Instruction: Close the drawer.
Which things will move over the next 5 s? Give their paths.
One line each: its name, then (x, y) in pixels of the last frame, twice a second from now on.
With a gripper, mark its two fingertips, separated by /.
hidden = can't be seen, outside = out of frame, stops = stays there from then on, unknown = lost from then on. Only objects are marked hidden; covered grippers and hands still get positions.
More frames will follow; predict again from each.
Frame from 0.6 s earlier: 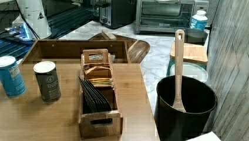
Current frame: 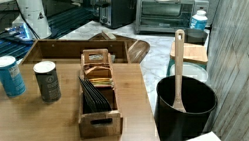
wooden drawer: (77, 58) (77, 58) (77, 58) (77, 58) (77, 58) (77, 58) (76, 60) (75, 62) (75, 64) hidden hidden
black robot gripper: outside outside outside outside (96, 37)/(96, 34) (92, 43)/(92, 40) (90, 46)/(90, 43) (89, 48)/(90, 46) (90, 52)/(90, 50) (93, 59)/(94, 56) (96, 65)/(97, 63)

